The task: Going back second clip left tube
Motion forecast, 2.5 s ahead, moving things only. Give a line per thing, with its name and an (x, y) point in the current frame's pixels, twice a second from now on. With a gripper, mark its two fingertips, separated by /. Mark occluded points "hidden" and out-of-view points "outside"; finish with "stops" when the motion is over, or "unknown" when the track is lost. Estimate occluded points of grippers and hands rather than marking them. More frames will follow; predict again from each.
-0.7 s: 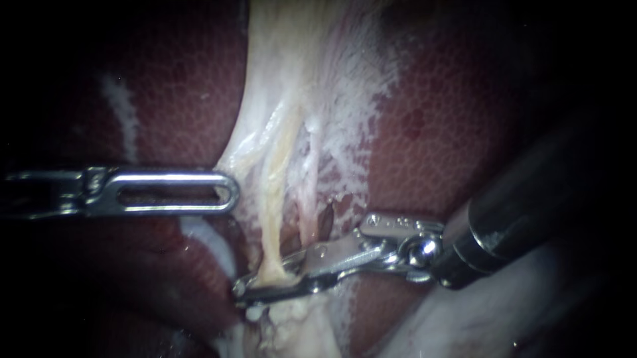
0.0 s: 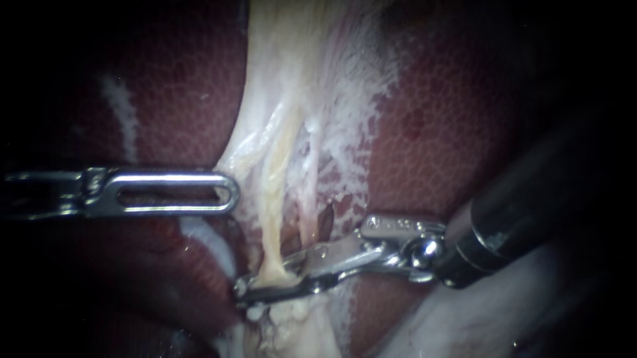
white surgical clip: (271, 288) (273, 269) (275, 266) (277, 269) (279, 269) (285, 267)
yellowish duct with attached tissue: (272, 191) (273, 183) (274, 182) (275, 183) (278, 183) (290, 184)
left gripper: (239, 191)/(236, 197) (237, 191)/(234, 197) (237, 191)/(234, 197) (238, 190)/(235, 196) (242, 190)/(239, 196) (267, 193)/(264, 199)
right gripper: (240, 284)/(241, 302) (247, 250)/(255, 301) (292, 226)/(303, 288) (346, 204)/(360, 270) (384, 178)/(397, 251) (387, 176)/(400, 249)

